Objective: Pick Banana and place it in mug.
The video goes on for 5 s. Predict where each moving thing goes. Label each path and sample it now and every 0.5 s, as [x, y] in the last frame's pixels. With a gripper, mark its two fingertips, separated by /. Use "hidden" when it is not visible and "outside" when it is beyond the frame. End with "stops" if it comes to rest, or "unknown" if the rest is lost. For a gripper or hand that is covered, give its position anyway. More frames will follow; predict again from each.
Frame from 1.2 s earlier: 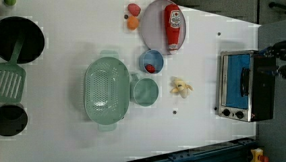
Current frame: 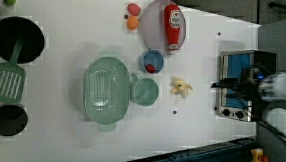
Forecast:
peeled yellow toy banana: [181, 88] [181, 88] [181, 88] [180, 88] [187, 86] [209, 86] [222, 90] [188, 96] [162, 94] [151, 93] [145, 93]
black robot gripper: [210, 86]/[226, 96] [188, 93]/[191, 92] [181, 90]/[184, 90] [176, 90]/[179, 90] [184, 87]/[187, 87] [206, 88]/[209, 89] [219, 92]/[222, 92] [185, 98]/[188, 100] [159, 96]/[162, 98] [150, 91]/[158, 97] [148, 88]/[162, 99]

